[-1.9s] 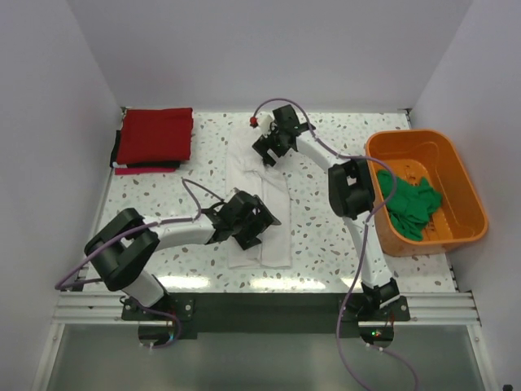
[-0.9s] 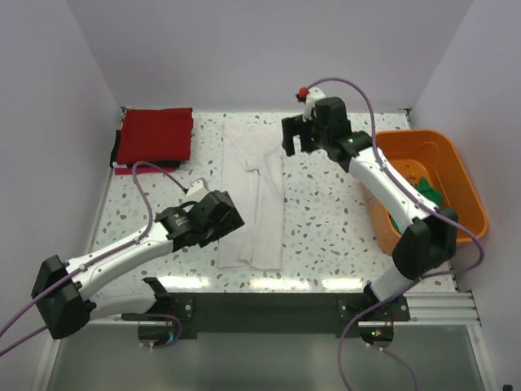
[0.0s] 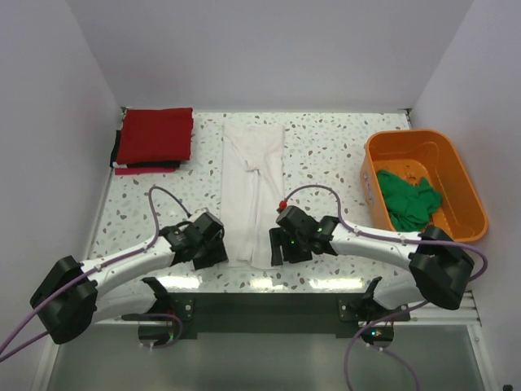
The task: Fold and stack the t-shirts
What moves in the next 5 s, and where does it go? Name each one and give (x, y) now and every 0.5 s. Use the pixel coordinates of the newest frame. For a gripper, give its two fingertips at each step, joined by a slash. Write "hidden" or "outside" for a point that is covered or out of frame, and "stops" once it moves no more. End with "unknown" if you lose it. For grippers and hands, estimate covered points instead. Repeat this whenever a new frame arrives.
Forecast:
robot's left gripper: (212, 264)/(227, 259) (221, 264)/(221, 264) (219, 265)/(219, 265) (219, 269)/(219, 269) stops
robot's right gripper: (272, 264)/(290, 261) (282, 269)/(283, 269) (282, 273)/(282, 273) (269, 276)/(294, 268) (236, 256)/(261, 242) (244, 255)/(270, 242) (247, 256)/(273, 243) (237, 257)/(263, 245) (257, 259)/(284, 247) (268, 267)/(294, 257) (274, 276)/(286, 273)

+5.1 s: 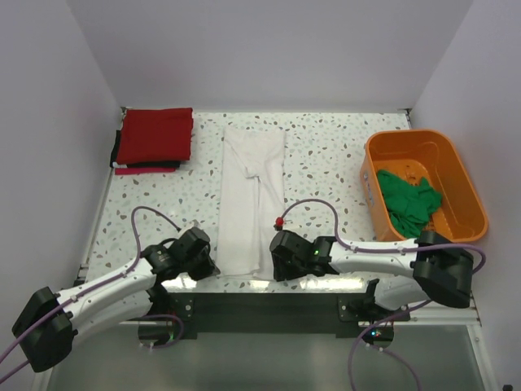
white t-shirt: (252, 202) (250, 203) (252, 188) (252, 177) stops
robot's left gripper: (217, 272)/(217, 272) (214, 271)/(214, 271) (225, 220)/(225, 220) (225, 181)/(225, 181) (226, 180)/(226, 180) (213, 179)/(237, 171) (222, 194)/(245, 188) (233, 171)/(256, 165) (213, 177)/(237, 171) (205, 219)/(226, 211) (217, 219)/(225, 215)
robot's right gripper: (274, 277)/(285, 274) (280, 272)/(280, 272) (275, 221)/(276, 221) (275, 185)/(276, 185) (278, 181)/(278, 181) (266, 178)/(291, 178) (276, 202)/(301, 202) (279, 203)/(305, 204) (277, 212)/(301, 213) (270, 221)/(291, 223) (273, 221)/(286, 223)

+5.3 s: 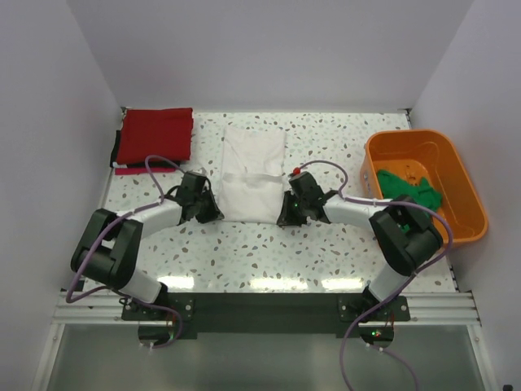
white t-shirt: (252, 175) (253, 198) (259, 212) (260, 197) (257, 192) (258, 186) (259, 183) stops
robot's left gripper: (222, 216)/(222, 216) (223, 244)/(224, 244) (225, 250)/(225, 250) (227, 203)/(227, 203) (223, 173)/(223, 173) (232, 159)/(232, 159) (235, 158)/(243, 156) (224, 163)/(247, 157) (238, 157)/(260, 151) (239, 156)/(259, 150) (230, 143)/(252, 139)
robot's right gripper: (277, 223)/(280, 223) (287, 248)/(287, 248) (293, 252)/(293, 252) (295, 208)/(295, 208) (292, 176)/(292, 177) (293, 167)/(293, 167) (288, 164)/(291, 165) (281, 159)/(302, 164) (266, 162)/(286, 166) (265, 163)/(284, 168) (276, 162)/(296, 164)

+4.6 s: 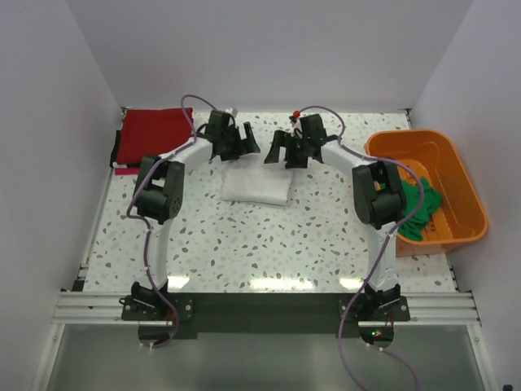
white t-shirt: (258, 179) (258, 179) (258, 179) (258, 179) (248, 178) (219, 163) (186, 129) (168, 117) (165, 125) (160, 129) (160, 129)
robot's left gripper: (239, 156)/(259, 150) (225, 145)/(248, 141) (220, 174)/(243, 171) (227, 177)/(240, 177) (227, 172)/(227, 172) (197, 142)/(197, 142) (175, 107)/(175, 107) (152, 97)/(152, 97) (141, 112)/(141, 112) (114, 114)/(142, 116) (129, 114)/(159, 103)
robot's right gripper: (266, 162)/(286, 166) (282, 176)/(303, 177) (294, 195)/(317, 194) (300, 202)/(324, 200) (306, 201)/(331, 200) (312, 201)/(339, 200) (316, 200)/(343, 200) (317, 201)/(345, 200) stops

